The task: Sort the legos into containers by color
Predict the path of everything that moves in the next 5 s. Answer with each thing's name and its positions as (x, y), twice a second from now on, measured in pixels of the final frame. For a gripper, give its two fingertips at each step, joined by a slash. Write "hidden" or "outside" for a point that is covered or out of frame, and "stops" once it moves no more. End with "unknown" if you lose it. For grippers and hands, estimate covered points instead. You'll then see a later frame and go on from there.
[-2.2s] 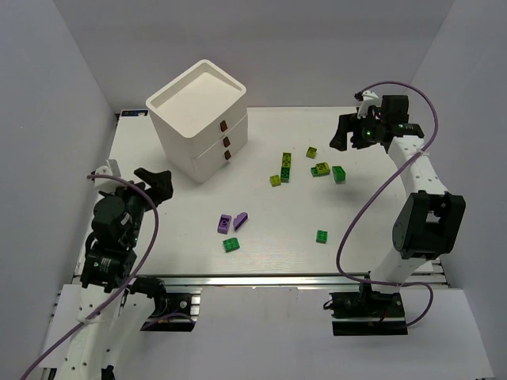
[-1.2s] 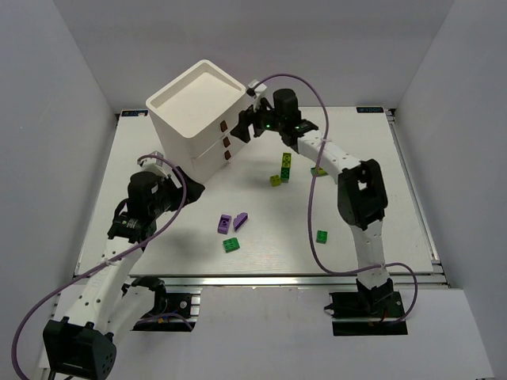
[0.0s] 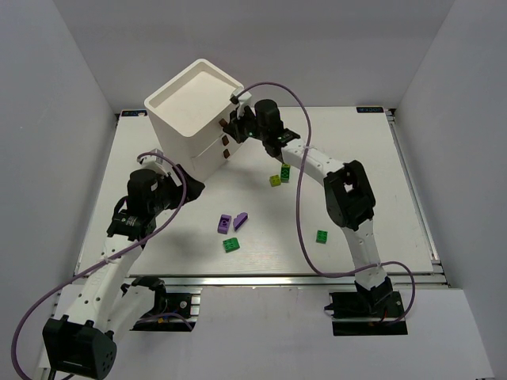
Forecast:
white drawer with brown handle: (204, 113) (212, 119) (221, 125) stops
purple rectangular lego: (224, 224) (224, 224) (224, 224) (224, 224) (224, 224) hidden hidden (246, 172) hidden (222, 138) (222, 138)
robot's left gripper: (185, 192)/(203, 184) (185, 190)/(203, 183) (188, 191)/(206, 185) (204, 197)/(217, 193) (209, 216)/(228, 214) (212, 224)/(231, 224) (218, 224)/(227, 224) (244, 170)/(254, 173) (224, 127)/(233, 130) (213, 122)/(234, 127) (202, 125)/(210, 125)
robot's right gripper: (223, 129)/(223, 129) (232, 135)/(232, 135) (245, 143)/(245, 143) (246, 164)/(257, 146) (268, 196)/(274, 175) (272, 192)/(279, 172) (274, 190)/(281, 170) (277, 191)/(277, 189) (277, 201)/(277, 190) (276, 210)/(274, 191) (257, 222)/(244, 204)

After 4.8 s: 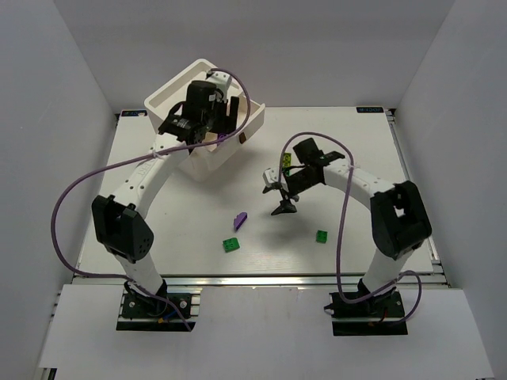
white drawer with brown handle: (224, 127) (224, 127) (224, 127) (224, 127) (224, 127) (224, 127) (224, 127) (221, 125) (203, 112) stops
purple rounded lego: (240, 221) (240, 221) (238, 221) (235, 159) (223, 128) (220, 134) hidden hidden hidden hidden hidden
robot's left gripper: (212, 117)/(234, 122) (174, 155)/(195, 152) (179, 204)/(200, 199) (190, 216)/(210, 211) (195, 214)/(216, 210) (213, 205)/(218, 204) (237, 176)/(237, 176) (240, 155)/(243, 155) (226, 141)/(246, 146) (219, 134)/(240, 139) (227, 141)/(235, 142)
robot's right gripper: (270, 214)/(262, 194) (248, 224)/(236, 208) (241, 221)/(239, 217) (240, 161)/(240, 155) (228, 129)/(229, 124) (230, 124)/(233, 112) (293, 115)/(293, 115) (302, 129)/(302, 129) (304, 130)/(304, 130) (305, 132)/(305, 132) (299, 140)/(300, 139)

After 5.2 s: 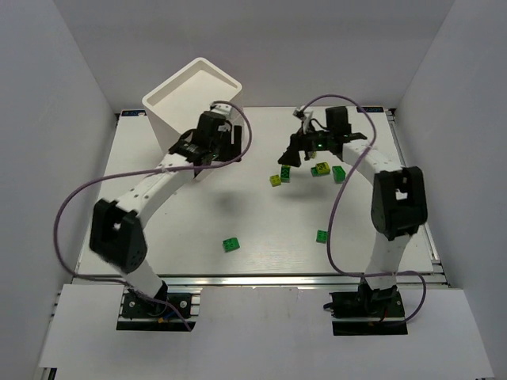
white drawer with brown handle: (205, 130) (204, 129) (204, 129) (216, 136) (228, 144) stops
robot's left gripper: (218, 150)/(238, 152) (181, 190)/(205, 183) (173, 205)/(197, 194) (185, 212)/(209, 203) (209, 223)/(232, 222) (227, 231)/(245, 241) (235, 239)/(239, 242) (235, 221)/(248, 232) (227, 233)/(242, 247) (226, 246)/(233, 251) (240, 167)/(249, 171)
robot's right gripper: (277, 161)/(285, 150) (224, 149)/(235, 137) (222, 140)/(223, 139) (238, 151)/(238, 151) (247, 169)/(258, 156) (278, 169)/(288, 153) (297, 159)/(309, 145) (305, 162)/(317, 149) (306, 166)/(319, 153) (308, 165)/(321, 152) (316, 167)/(316, 167)

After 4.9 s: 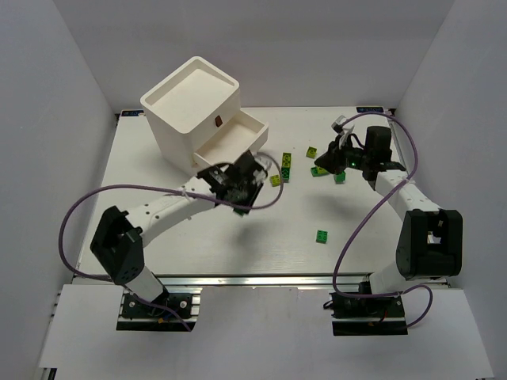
green square lego: (322, 237) (322, 237) (322, 237) (322, 237) (322, 237) (322, 237) (317, 228) (288, 188) (245, 145) (229, 145) (227, 139)
robot's left gripper: (239, 203)/(247, 208) (226, 133)/(236, 135) (223, 132)/(240, 137) (227, 149)/(245, 153) (214, 172)/(233, 173) (208, 181)/(227, 180) (207, 186)/(226, 184) (202, 185)/(221, 183) (200, 186)/(219, 183) (209, 179)/(225, 177) (227, 174)/(242, 173)
robot's right gripper: (315, 161)/(316, 160) (311, 188)/(321, 176) (324, 221)/(324, 199) (333, 246)/(322, 224) (328, 245)/(315, 227) (325, 242)/(315, 228) (322, 242)/(314, 231) (289, 185)/(286, 172) (234, 132)/(238, 121) (226, 137)/(235, 120) (307, 111)/(319, 107)

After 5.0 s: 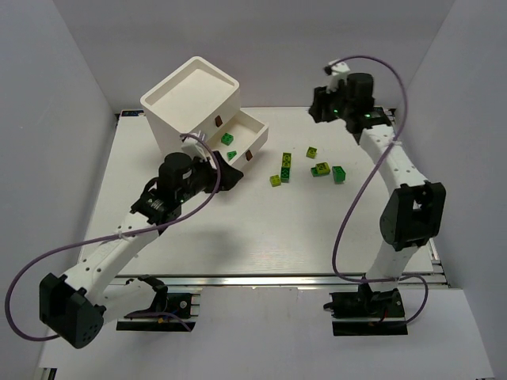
long green lego plate: (339, 173) (339, 173) (340, 173) (340, 172) (335, 164) (307, 125) (290, 107) (288, 102) stops
small green lego: (340, 179) (340, 179) (341, 178) (343, 176) (337, 169) (309, 133) (291, 116) stops
robot's left gripper: (227, 174)/(242, 173) (238, 176)/(254, 176) (238, 176)/(254, 176) (238, 176)/(253, 177) (239, 176)/(255, 177) (263, 153)/(277, 156) (266, 121)/(283, 127) (280, 114)/(290, 112) (280, 108)/(284, 105) (284, 113)/(286, 109) (286, 112)/(287, 110)
robot's right gripper: (307, 111)/(320, 107) (334, 166)/(350, 164) (336, 172)/(349, 170) (337, 173)/(348, 171) (335, 170)/(342, 168) (306, 122)/(308, 121) (291, 108)/(291, 109) stops

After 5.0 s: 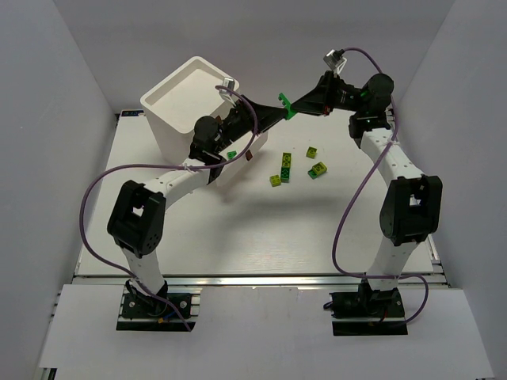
long green lego plate: (286, 103) (293, 101) (288, 101) (276, 119) (242, 126) (239, 140) stops
small green lego: (288, 113) (264, 120) (246, 110) hidden (219, 165) hidden hidden hidden hidden hidden hidden
robot's left gripper: (286, 112)/(287, 110) (261, 120)/(263, 118) (234, 109)/(242, 107) (219, 142)/(230, 142) (209, 145)/(227, 142) (214, 155)/(232, 151) (228, 155)/(235, 154) (228, 160)/(237, 159) (223, 164)/(233, 162) (222, 164)/(232, 162) (224, 161)/(236, 159)
robot's right gripper: (290, 105)/(288, 106) (297, 102)/(297, 103) (290, 107)/(293, 106) (278, 122)/(283, 119) (241, 128)/(246, 124) (240, 131)/(250, 122) (306, 139)/(315, 124) (325, 171)/(319, 151) (322, 174)/(314, 156) (319, 173)/(313, 160) (314, 171)/(311, 164)

